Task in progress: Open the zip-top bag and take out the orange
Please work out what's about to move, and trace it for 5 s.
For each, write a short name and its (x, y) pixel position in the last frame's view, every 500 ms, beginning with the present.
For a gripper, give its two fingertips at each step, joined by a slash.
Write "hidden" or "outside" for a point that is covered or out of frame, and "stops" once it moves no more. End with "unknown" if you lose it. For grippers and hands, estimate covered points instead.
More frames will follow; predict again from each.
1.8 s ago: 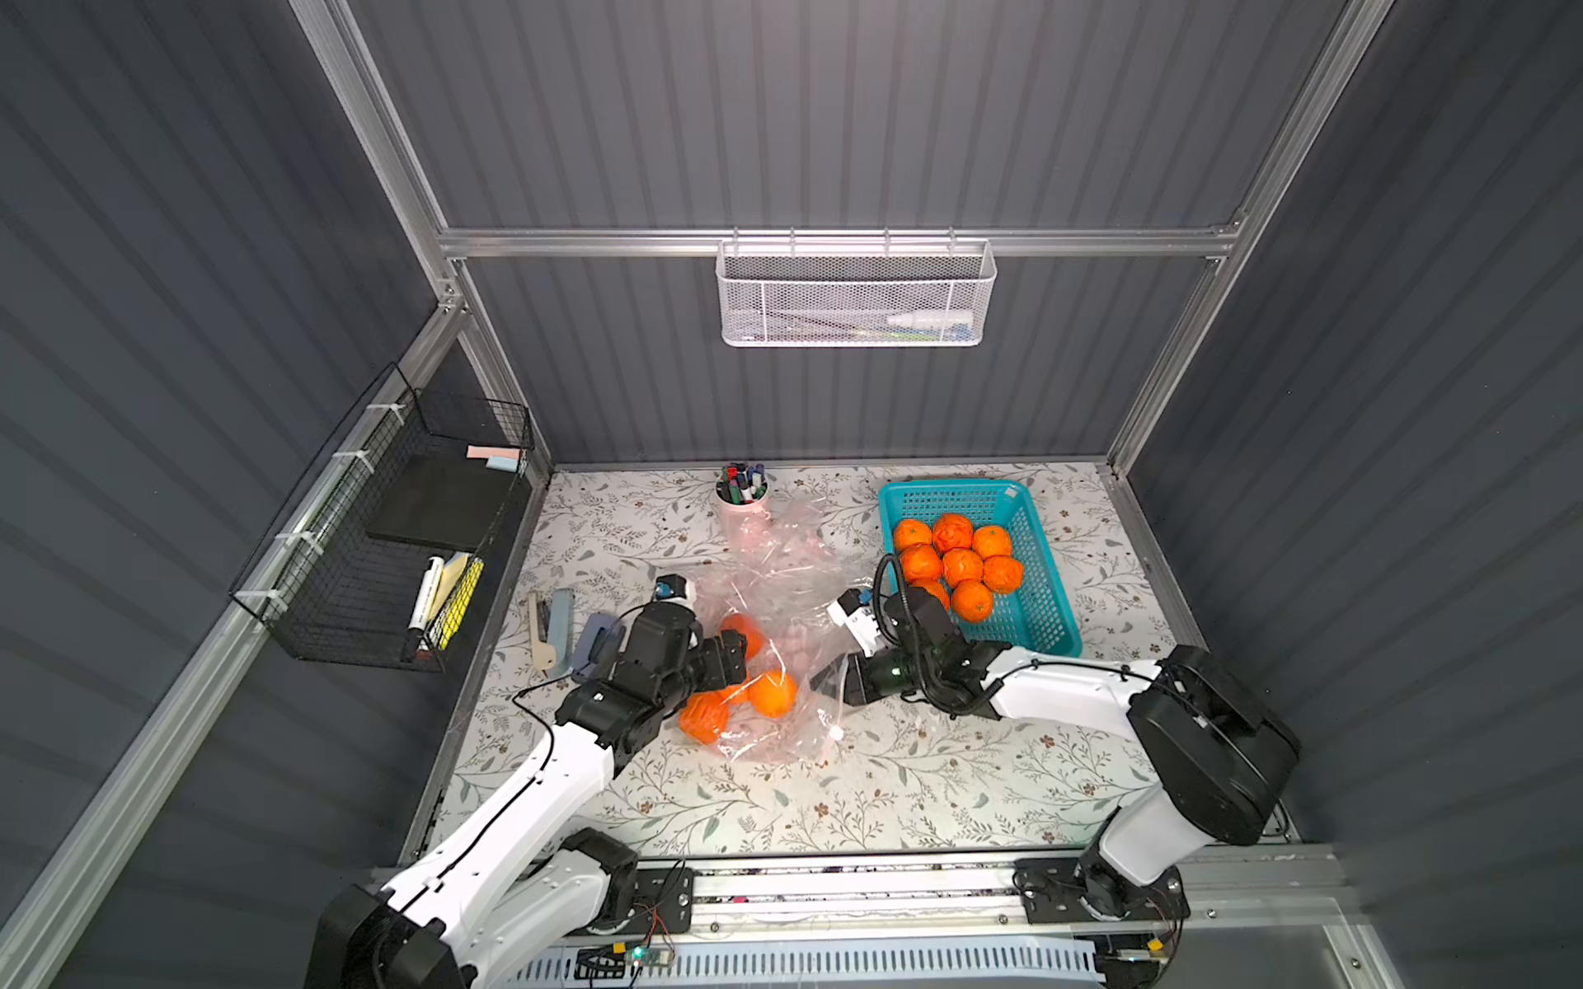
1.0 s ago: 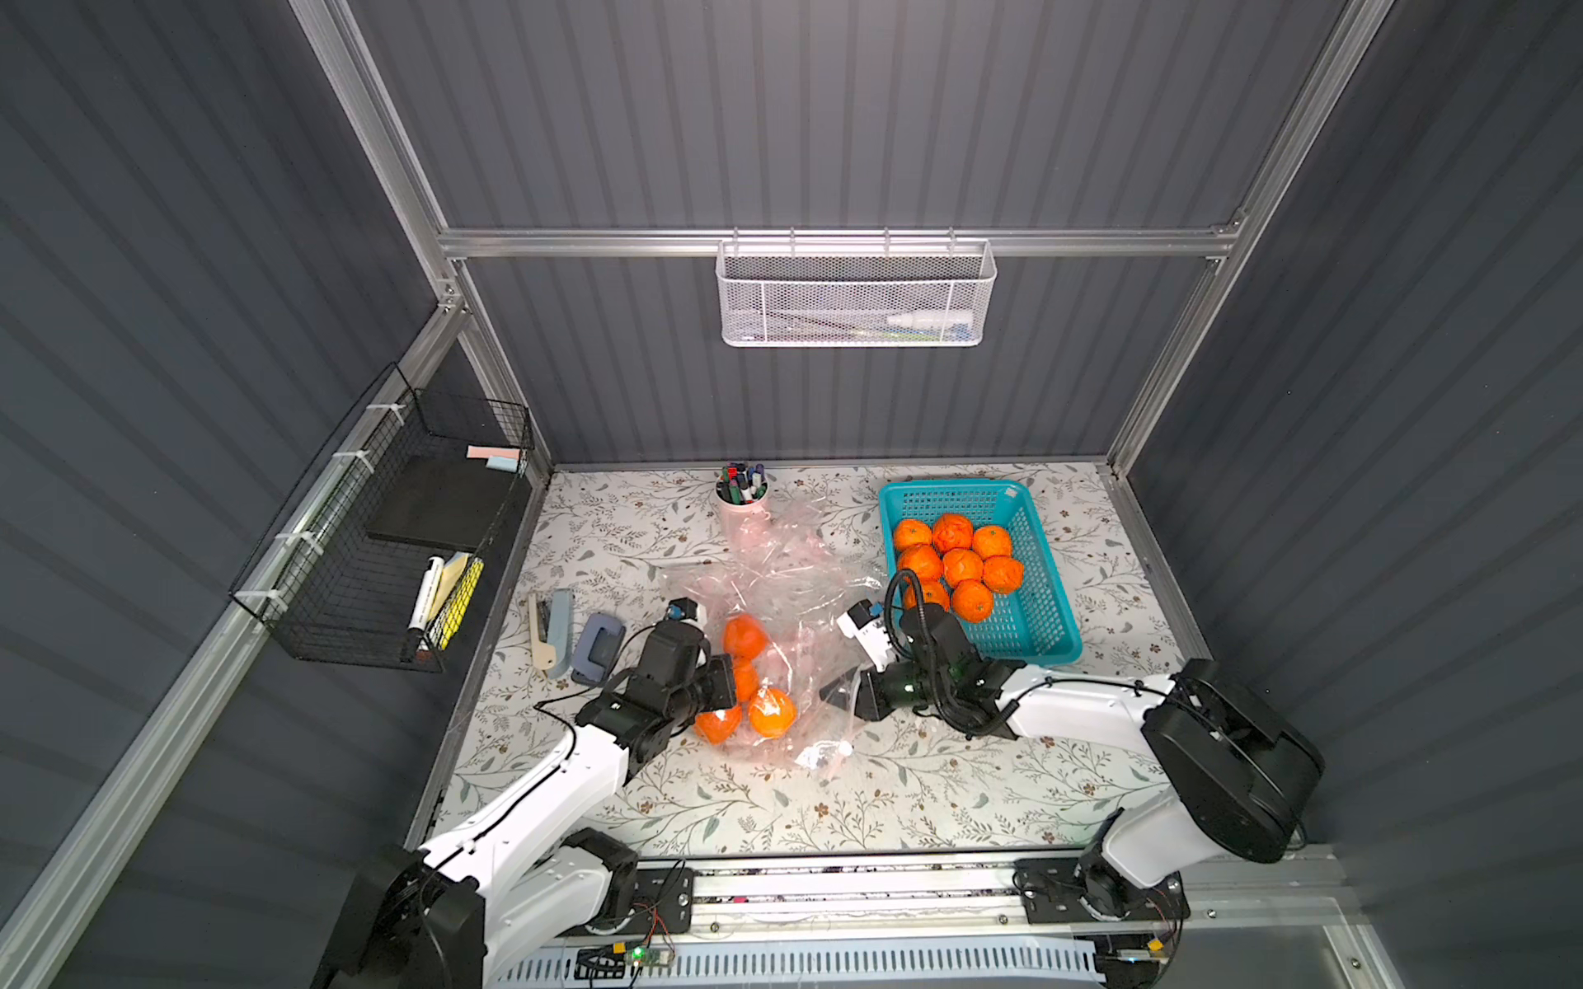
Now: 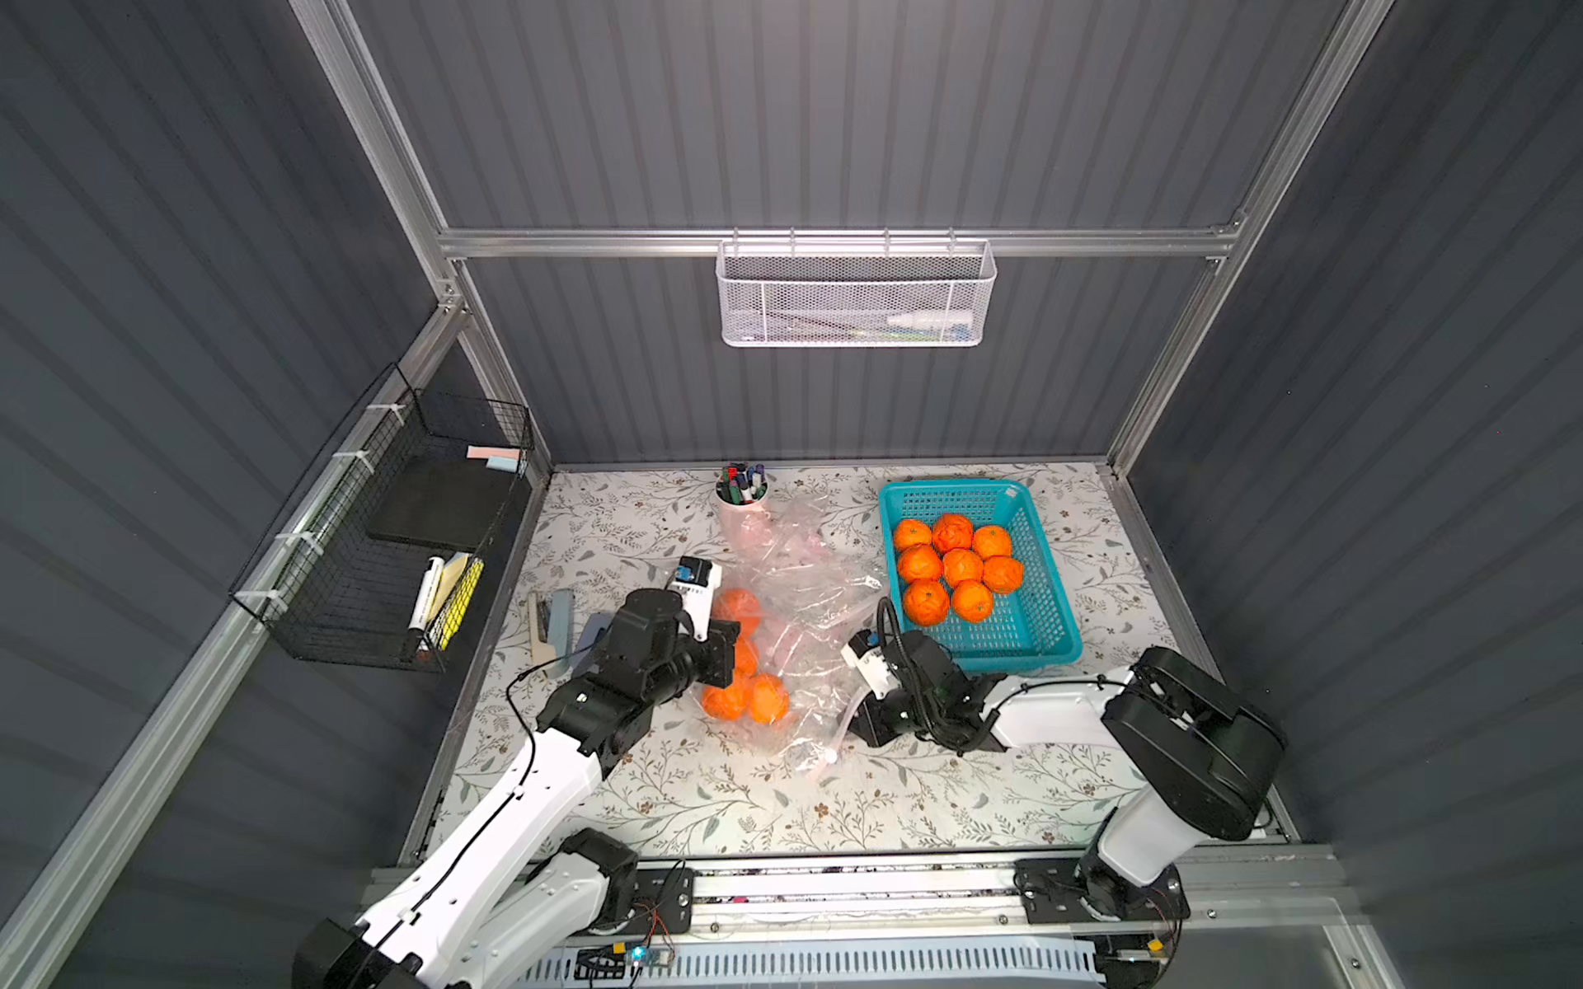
orange: (767, 700) (786, 703) (816, 705) (820, 705) (816, 706) (814, 707) (814, 707) (812, 707) (810, 712) (808, 718) (825, 711)
orange: (737, 658) (748, 668) (777, 682) (782, 672) (779, 677) (779, 674) (777, 673) (777, 673) (782, 673) stops
orange: (725, 697) (740, 707) (774, 726) (778, 718) (773, 722) (761, 733) stops
orange: (737, 611) (744, 630) (764, 662) (761, 648) (748, 654) (734, 662) (732, 663) (734, 661) (740, 660) stops
robot's left gripper: (739, 628)/(739, 628) (743, 630)/(744, 631) (755, 636)/(756, 636) (745, 616)/(746, 617) (718, 615)/(719, 615) (680, 571)/(718, 574) (722, 658)/(729, 658) (705, 653)/(712, 652) (717, 669)/(723, 668) stops
robot's right gripper: (835, 718)/(841, 714) (835, 716)/(840, 713) (829, 713)/(834, 710) (830, 714)/(835, 711) (834, 714)/(839, 711) (834, 714)/(839, 711) (835, 715)/(840, 712) (836, 716)/(842, 713) (839, 712)/(856, 702) (808, 721)/(834, 703) (800, 719)/(824, 703)

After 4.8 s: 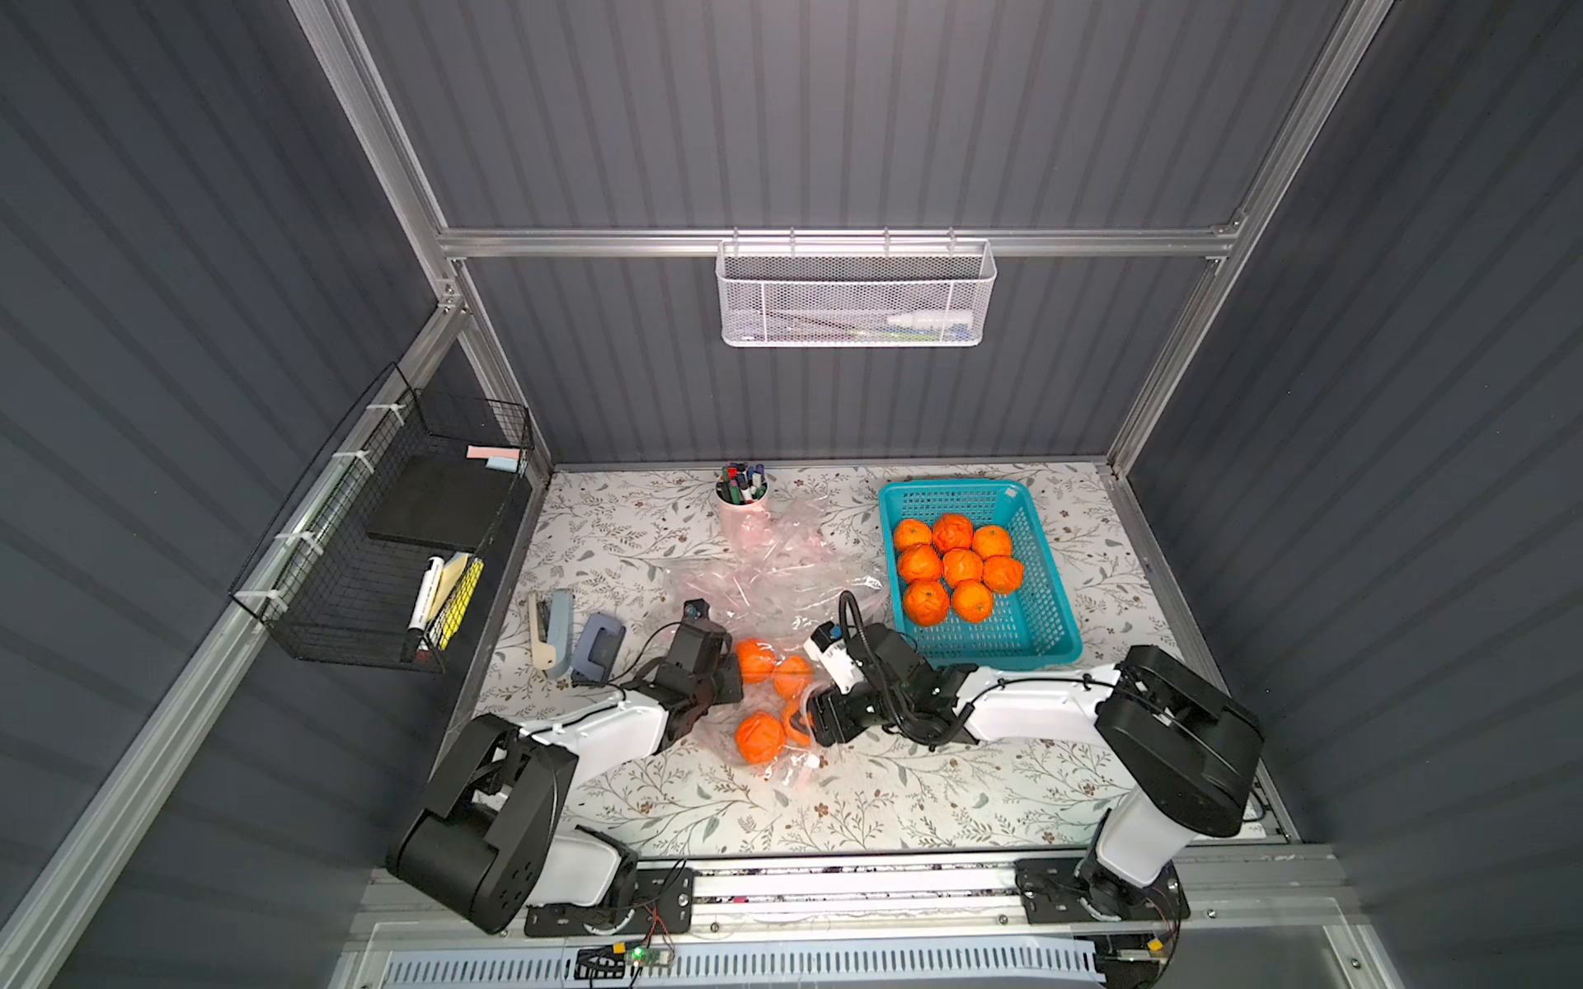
orange: (806, 722) (853, 696) (931, 651) (1009, 607) stops
robot's right gripper: (791, 720)/(817, 702) (828, 715)/(851, 694) (918, 631)/(947, 618) (998, 596)/(1032, 598) (998, 597)/(1030, 600) (998, 578)/(1047, 584) (1019, 575)/(1055, 582) (885, 708)/(888, 706) (837, 720)/(839, 719) (803, 706)/(820, 695) (769, 685)/(805, 663)

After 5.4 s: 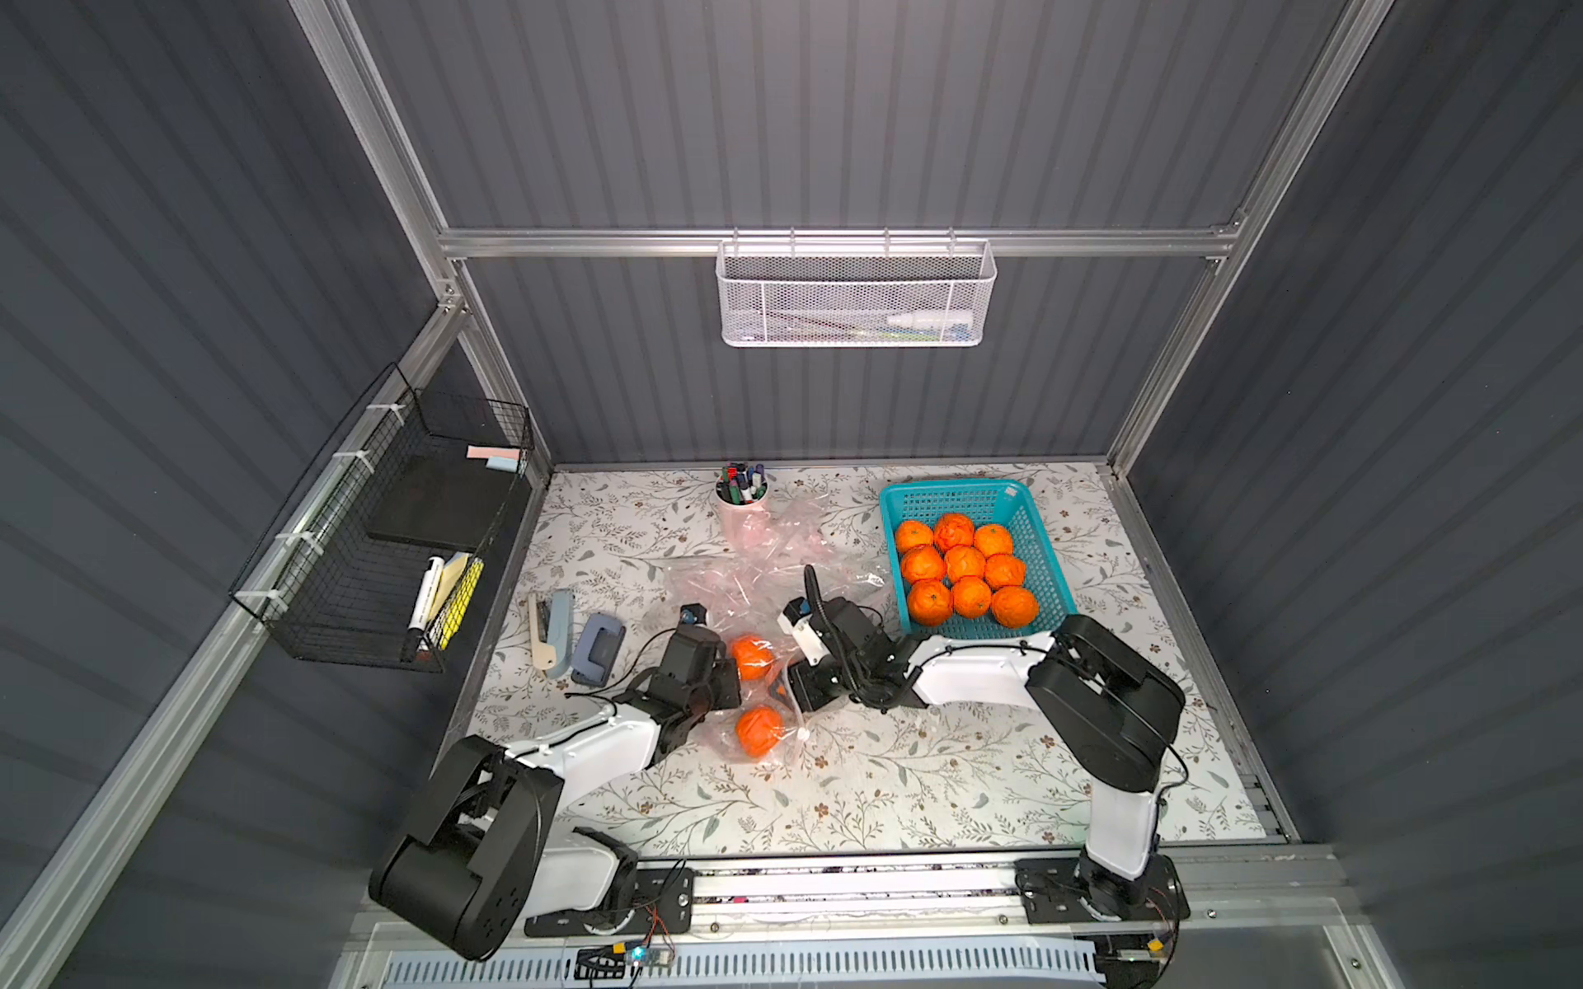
clear zip-top bag: (762, 692) (791, 700) (796, 702) (804, 702) (804, 702) (804, 702) (804, 702) (803, 702) (794, 701) (786, 700) (779, 703)
orange: (806, 680) (848, 687) (861, 692) (980, 616) (949, 636) (934, 642) (933, 650) hidden hidden hidden (933, 650)
orange: (752, 658) (787, 668) (791, 668) (791, 668) (791, 668) (791, 668) (791, 668) (791, 667) (787, 666) stops
robot's left gripper: (725, 671)/(727, 671) (727, 672)/(729, 672) (728, 673)/(729, 673) (728, 673)/(729, 673) (728, 673)/(729, 673) (728, 673)/(729, 673) (728, 673)/(729, 673) (728, 673)/(729, 673) (733, 653)/(742, 652) (750, 683)/(754, 682) (761, 710)/(762, 710)
robot's right gripper: (769, 688)/(795, 673) (826, 693)/(853, 672) (842, 700)/(868, 680) (959, 619)/(997, 613) (922, 637)/(959, 637) (909, 651)/(954, 652) (924, 623)/(937, 620) (862, 703)/(864, 701) (817, 707)/(836, 693) (803, 710)/(822, 697) (767, 731)/(793, 709)

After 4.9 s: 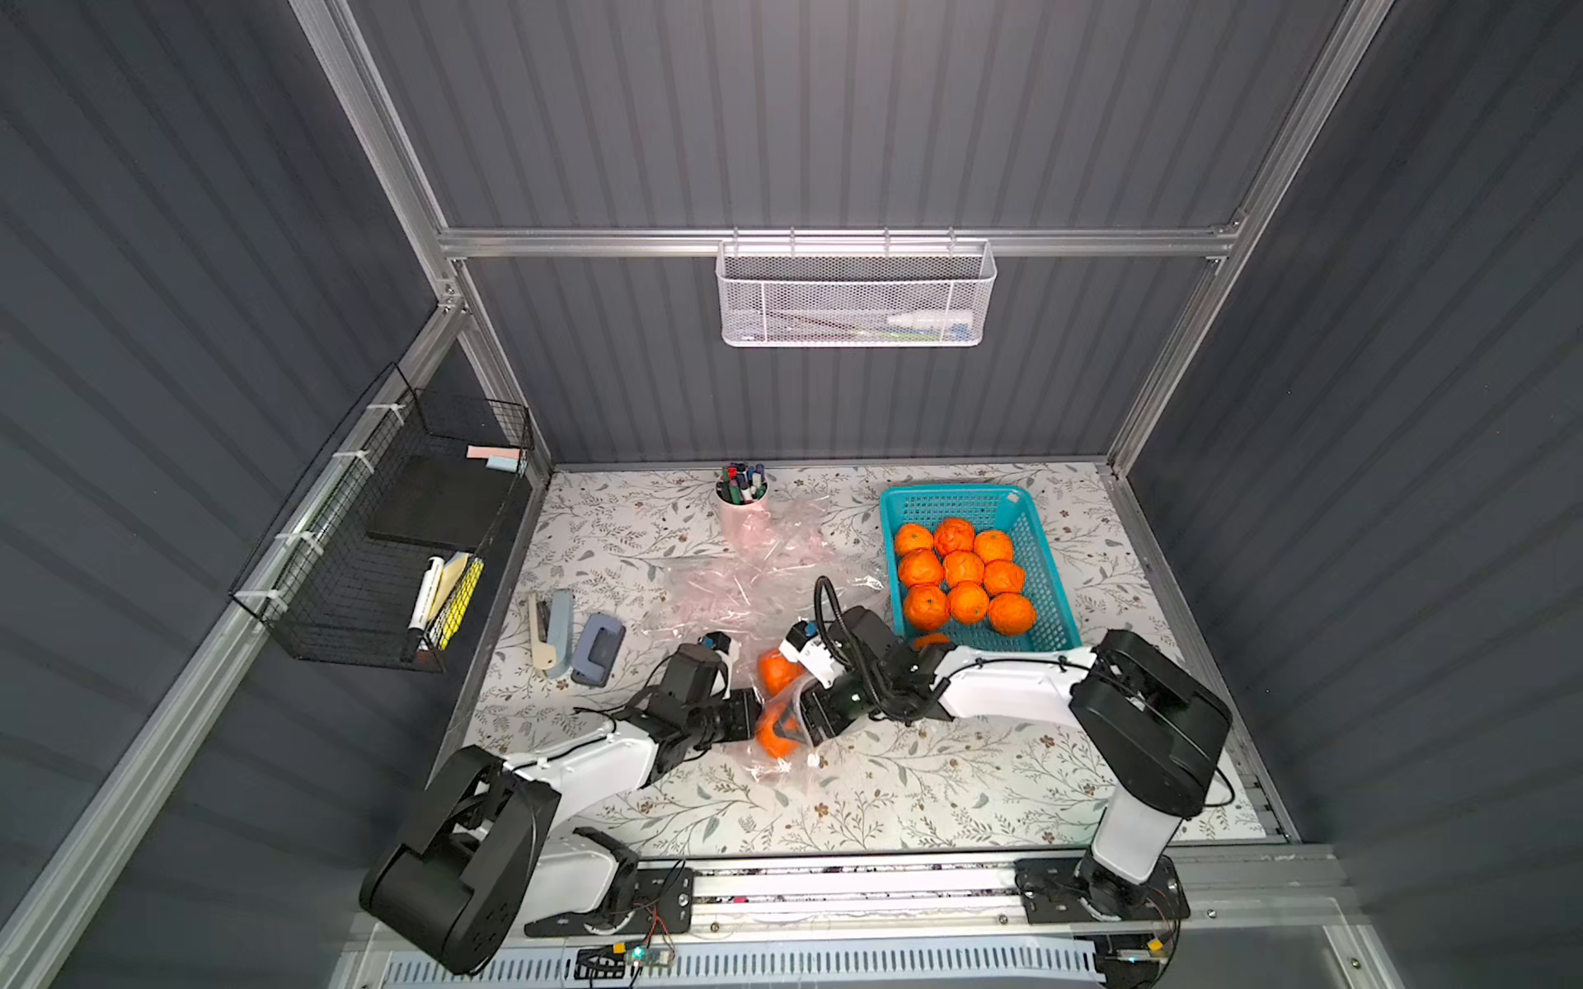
orange: (779, 732) (787, 727) (829, 690) (977, 611) (974, 643) (973, 649) hidden hidden (972, 653) hidden hidden
robot's left gripper: (761, 711)/(762, 711) (762, 703)/(762, 703) (761, 696)/(762, 696) (758, 698)/(758, 698) (758, 698)/(758, 698) (756, 700)/(757, 700) (761, 651)/(767, 650) (766, 630)/(767, 630) (766, 643)/(767, 643) stops
robot's right gripper: (773, 729)/(798, 708) (761, 744)/(786, 720) (809, 700)/(837, 675) (950, 595)/(993, 593) (953, 635)/(998, 639) (944, 643)/(997, 650) (930, 619)/(954, 615) (856, 699)/(861, 695) (821, 700)/(839, 686) (804, 682)/(825, 668) (798, 682)/(821, 661)

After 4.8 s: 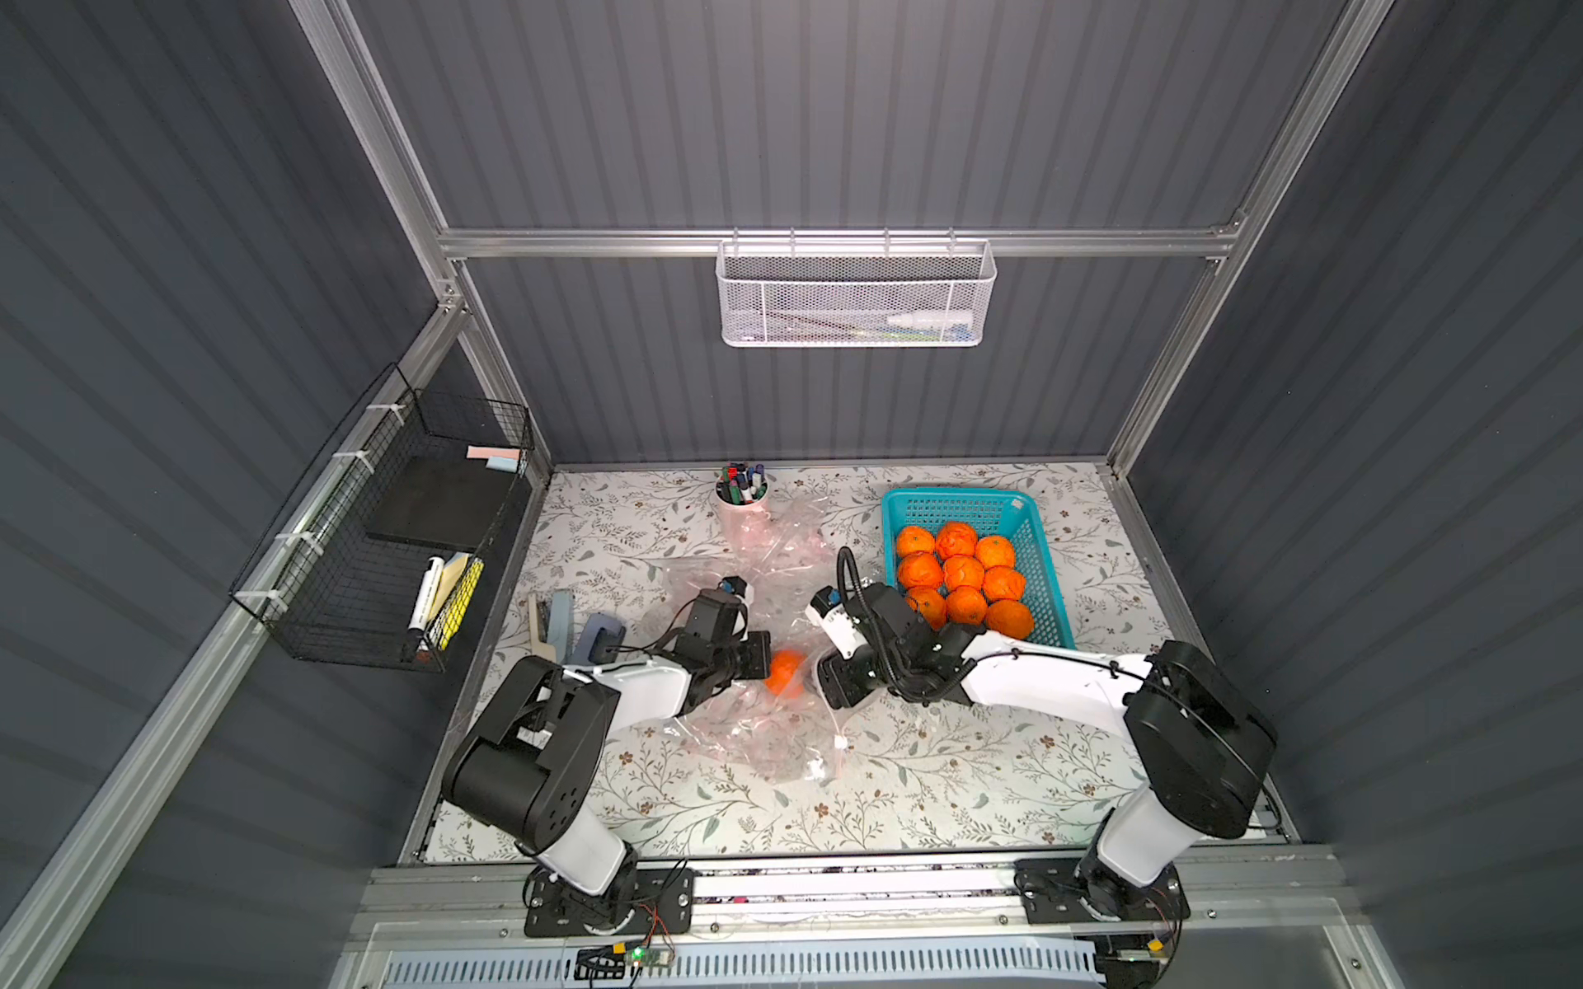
orange: (784, 673) (784, 673) (786, 673) (791, 683) (791, 689) (791, 693) (791, 697) (822, 678) (863, 655) (967, 622) (1012, 632)
robot's right gripper: (802, 681)/(826, 663) (787, 688)/(814, 659) (771, 686)/(796, 659) (801, 689)/(821, 664) (801, 702)/(825, 674) (772, 690)/(794, 662) (783, 700)/(799, 679) (824, 697)/(842, 673) (855, 664)/(878, 643) (954, 600)/(986, 596) (1002, 635)/(1037, 637)

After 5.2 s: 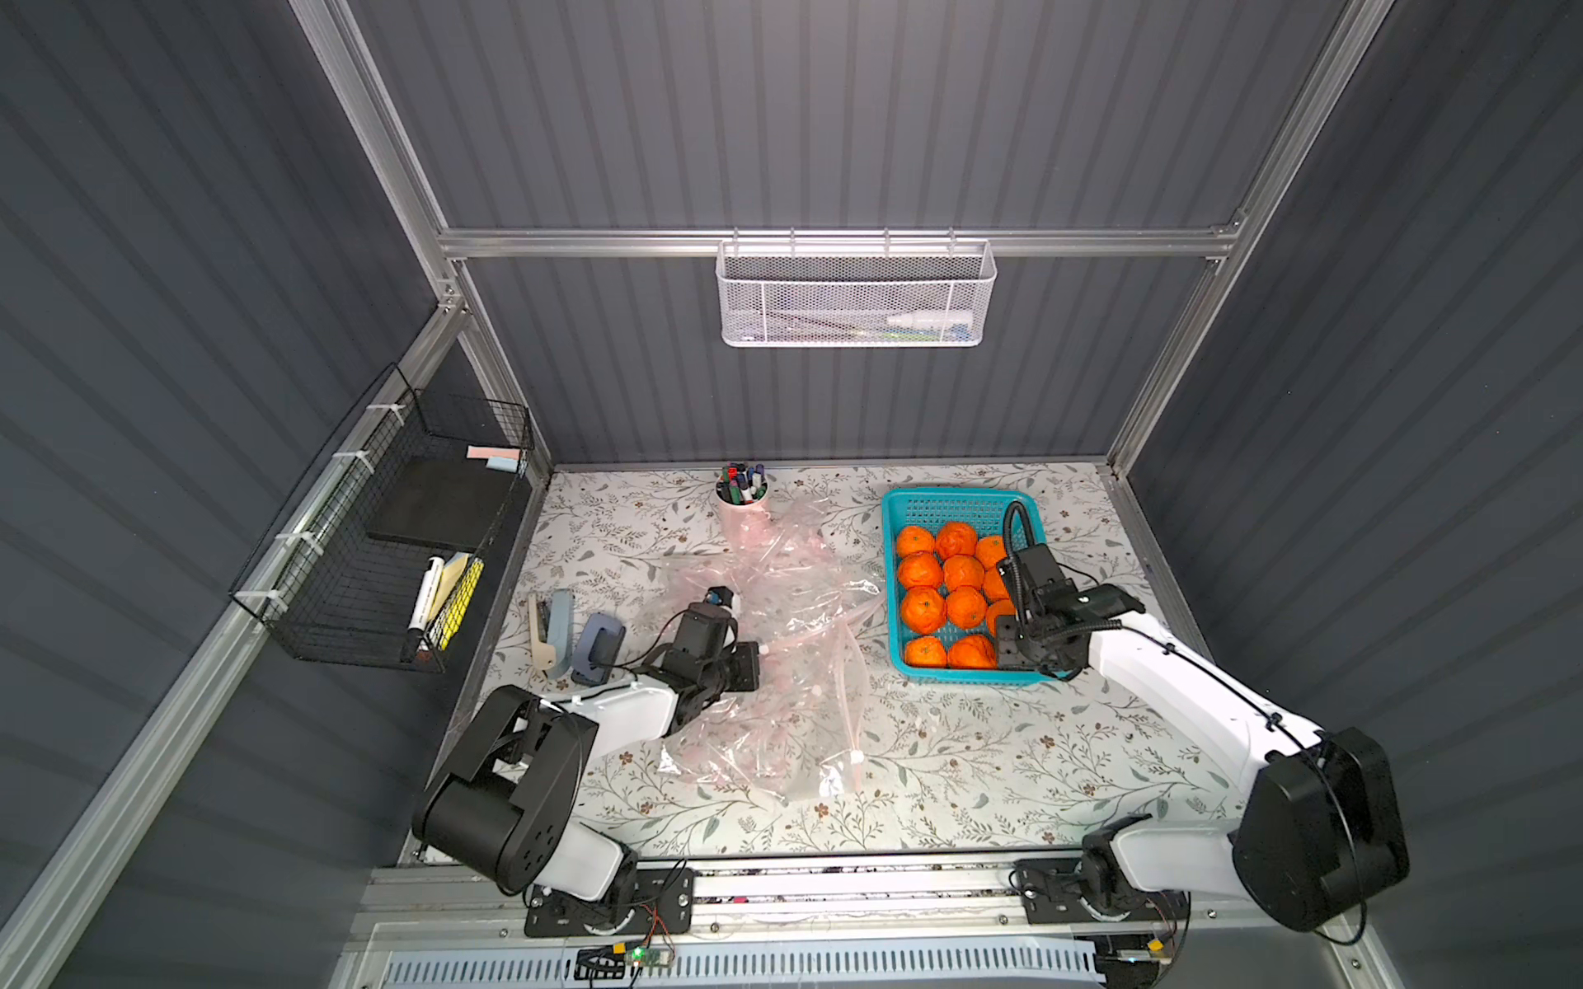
orange: (1009, 618) (1009, 618) (1009, 618) (1009, 618) (1009, 618) (1005, 618) (982, 616) (955, 616) stops
orange: (925, 653) (925, 653) (925, 652) (925, 650) (925, 650) (921, 649) (895, 641) (863, 635) stops
orange: (972, 653) (970, 653) (970, 652) (970, 650) (970, 650) (965, 650) (939, 647) (905, 643) stops
orange: (1017, 643) (1017, 651) (1018, 653) (1017, 653) (1018, 654) (1014, 655) (986, 655) (952, 653) stops
teal plastic basket: (974, 581) (974, 581) (974, 581) (974, 581) (974, 581) (971, 581) (947, 581) (918, 579) stops
robot's left gripper: (753, 656)/(754, 656) (752, 657)/(752, 657) (752, 654)/(752, 654) (751, 651)/(752, 651) (714, 580)/(722, 579) (713, 588)/(721, 587) (717, 591)/(724, 590) (701, 592)/(718, 589) (636, 590)/(698, 574) (591, 607)/(653, 591) (602, 592)/(662, 590)
robot's right gripper: (1003, 644)/(1038, 646) (1004, 642)/(1051, 645) (1021, 638)/(1030, 639) (1011, 632)/(1026, 634) (1075, 582)/(1120, 601) (1042, 570)/(1082, 593) (974, 576)/(1002, 590) (1004, 546)/(1049, 561) (1097, 618)/(1145, 650) (1068, 601)/(1119, 623) (1021, 598)/(1072, 604)

